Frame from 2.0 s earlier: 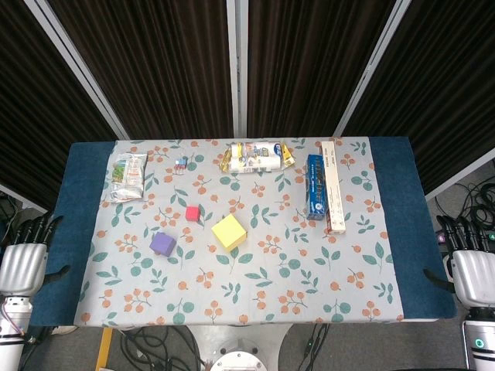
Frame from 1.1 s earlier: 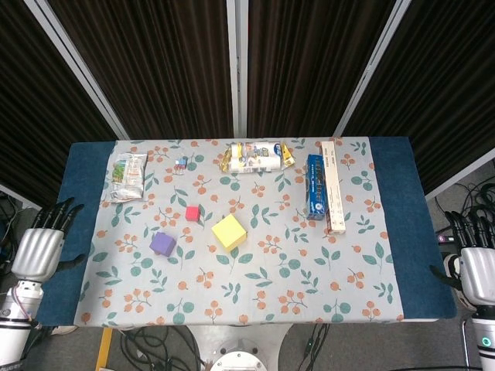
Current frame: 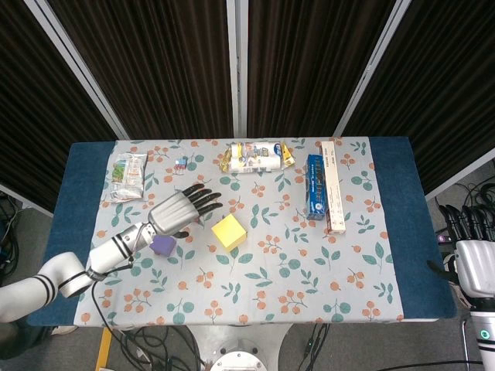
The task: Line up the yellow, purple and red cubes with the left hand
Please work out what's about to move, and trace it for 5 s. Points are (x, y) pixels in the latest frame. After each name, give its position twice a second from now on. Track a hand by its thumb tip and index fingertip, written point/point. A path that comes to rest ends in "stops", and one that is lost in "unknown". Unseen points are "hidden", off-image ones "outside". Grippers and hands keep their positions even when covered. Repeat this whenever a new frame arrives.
yellow cube: (229, 233) (229, 233) (229, 233) (229, 232) (227, 231) (218, 227) (213, 232) stops
left robot hand: (189, 234)/(223, 205) (207, 243)/(245, 222) (213, 241)/(249, 222) (216, 242)/(244, 225) (214, 240)/(236, 217) (209, 238)/(225, 210) (208, 247)/(226, 213) (215, 242)/(236, 203) (217, 241)/(239, 200) (195, 243)/(216, 201) (165, 260)/(181, 226)
right robot hand: (427, 261)/(439, 206) (428, 262)/(440, 206) (430, 263)/(443, 206) (430, 262)/(443, 206) (430, 262)/(444, 206) (433, 264)/(449, 208) (434, 266)/(450, 209) (436, 267)/(453, 211) (439, 268)/(456, 213) (437, 266)/(455, 211) (432, 264)/(446, 208)

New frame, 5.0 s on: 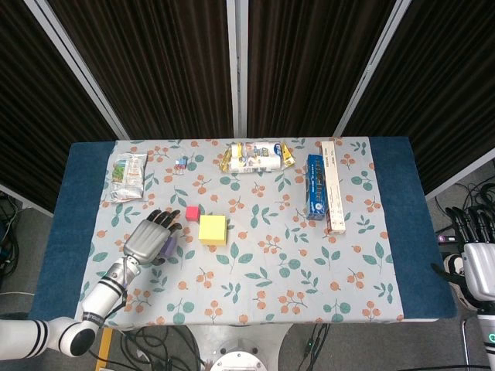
purple cube: (162, 244) (164, 245) (171, 248) (193, 262) (208, 267) (215, 267) hidden hidden (214, 254) hidden hidden
left robot hand: (165, 260)/(181, 226) (159, 256)/(173, 230) (164, 257)/(174, 234) (186, 271)/(199, 249) (200, 274)/(218, 258) (209, 272)/(229, 267) (210, 266)/(231, 265) (207, 262)/(230, 261) (203, 264)/(230, 261) (213, 265)/(242, 261) (213, 264)/(242, 259)
right robot hand: (432, 264)/(446, 208) (431, 265)/(445, 209) (429, 265)/(444, 209) (431, 267)/(446, 211) (432, 268)/(448, 212) (435, 269)/(451, 214) (436, 271)/(453, 216) (436, 271)/(453, 215) (435, 271)/(453, 215) (438, 272)/(455, 217) (439, 273)/(457, 218)

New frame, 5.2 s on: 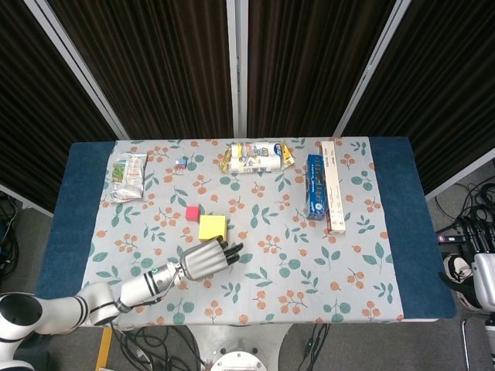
left robot hand: (211, 263)/(239, 257) (205, 262)/(230, 258) (205, 263)/(231, 259) (202, 261)/(226, 255) (205, 260)/(231, 254) (207, 262)/(234, 256) (210, 264)/(238, 257) (214, 262)/(242, 252) (205, 253)/(231, 239) (181, 233)/(203, 209) (159, 206)/(182, 184)

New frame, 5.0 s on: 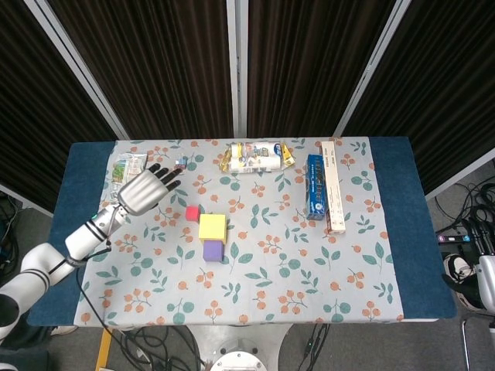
red cube: (193, 213) (193, 213) (193, 213) (193, 213) (188, 217) (177, 216) (176, 224) (181, 239) (194, 257) hidden hidden
left robot hand: (158, 205)/(180, 182) (178, 216)/(200, 202) (183, 217)/(203, 205) (185, 218)/(204, 207) (180, 221)/(198, 210) (168, 221)/(188, 205) (166, 229)/(187, 213) (172, 244)/(194, 230) (191, 266)/(215, 255) (205, 277)/(228, 266) (212, 279)/(236, 270)
right robot hand: (442, 275)/(462, 220) (440, 274)/(459, 218) (439, 273)/(458, 217) (440, 273)/(458, 217) (440, 273)/(457, 217) (437, 271)/(455, 216) (435, 270)/(451, 214) (433, 269)/(450, 214) (434, 271)/(451, 215) stops

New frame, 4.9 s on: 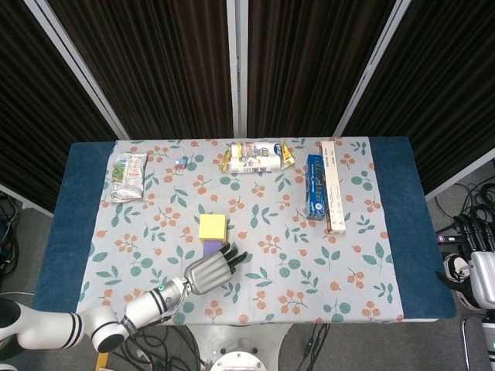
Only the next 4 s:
red cube: hidden hidden (217, 274) hidden hidden hidden hidden hidden (211, 264)
left robot hand: (212, 279)/(235, 270) (213, 279)/(238, 268) (211, 277)/(242, 258) (228, 281)/(264, 266) (224, 280)/(263, 267) (217, 275)/(256, 262) (214, 273)/(253, 257) (208, 269)/(243, 245) (194, 260)/(223, 227)

